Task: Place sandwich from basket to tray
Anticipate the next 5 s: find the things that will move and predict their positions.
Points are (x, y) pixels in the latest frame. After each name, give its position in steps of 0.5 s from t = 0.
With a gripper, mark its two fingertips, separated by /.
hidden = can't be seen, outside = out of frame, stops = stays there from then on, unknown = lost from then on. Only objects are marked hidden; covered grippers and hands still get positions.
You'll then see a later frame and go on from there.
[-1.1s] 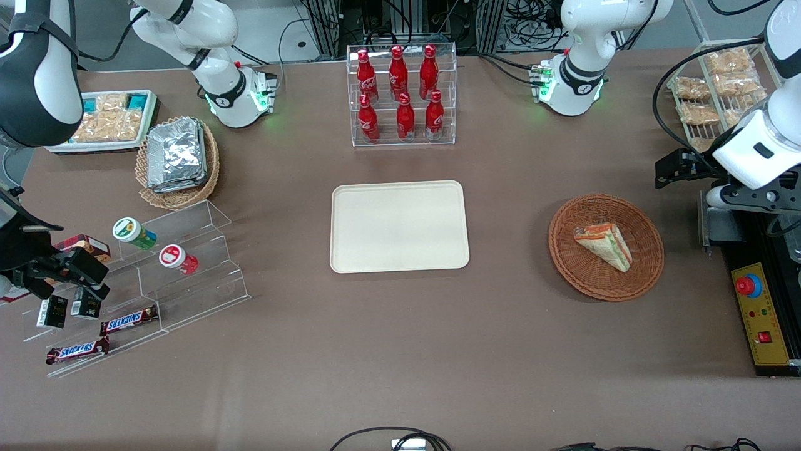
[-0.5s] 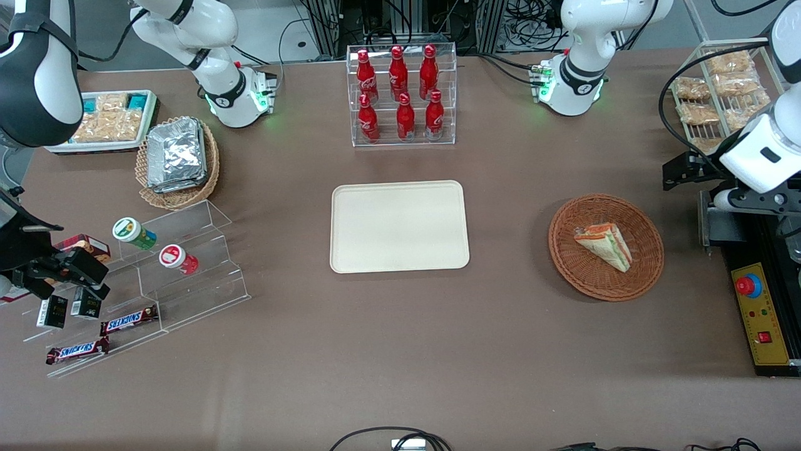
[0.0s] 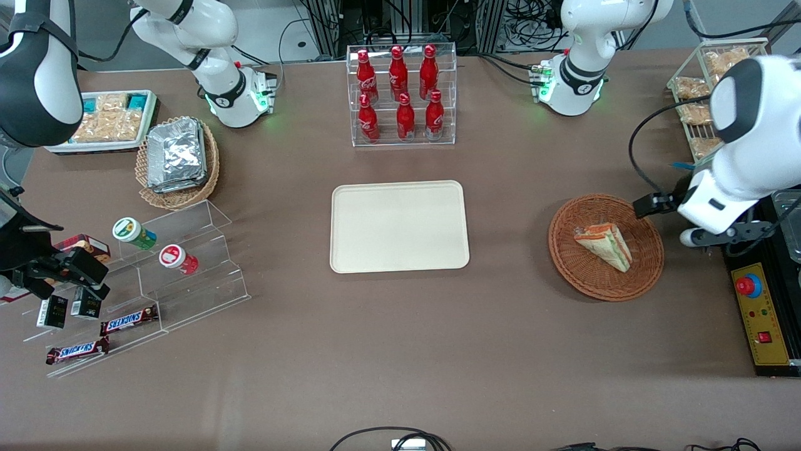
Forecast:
wrapped triangular sandwich: (605, 244) (605, 244) (605, 244) (605, 244) (605, 244) (605, 244) (612, 242) (607, 240) (565, 237) (502, 231) (448, 223)
gripper: (640, 213)/(685, 208) (620, 231)/(655, 217) (612, 239)/(640, 219) (601, 245)/(625, 224) (591, 247)/(614, 227) (598, 245)/(612, 231) (604, 242)/(611, 235) (611, 232)/(617, 228) (561, 230)/(568, 226) (492, 213)/(500, 211) (439, 212)/(446, 211)

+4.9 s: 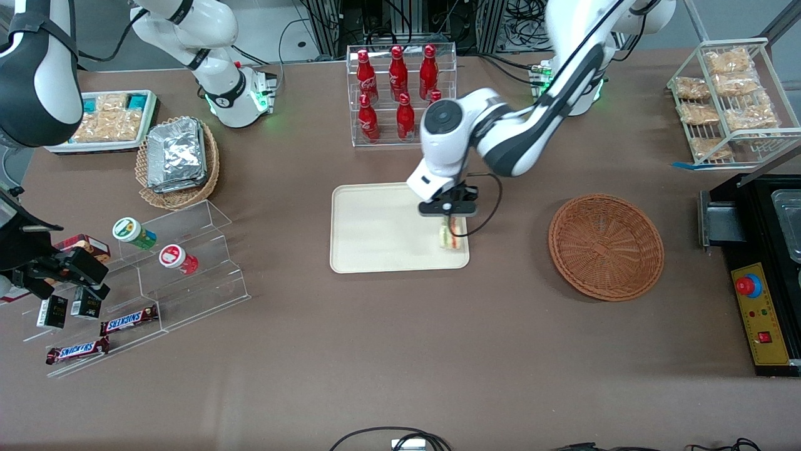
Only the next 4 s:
wrapped triangular sandwich: (452, 224) (432, 219) stops
gripper: (446, 210)/(454, 210) (428, 211)/(434, 211) (422, 210)/(441, 210) (421, 227)/(454, 221) (470, 254)/(505, 239) (512, 255)/(549, 237) (568, 236)/(610, 222) (632, 201)/(680, 193) (657, 174)/(709, 175)

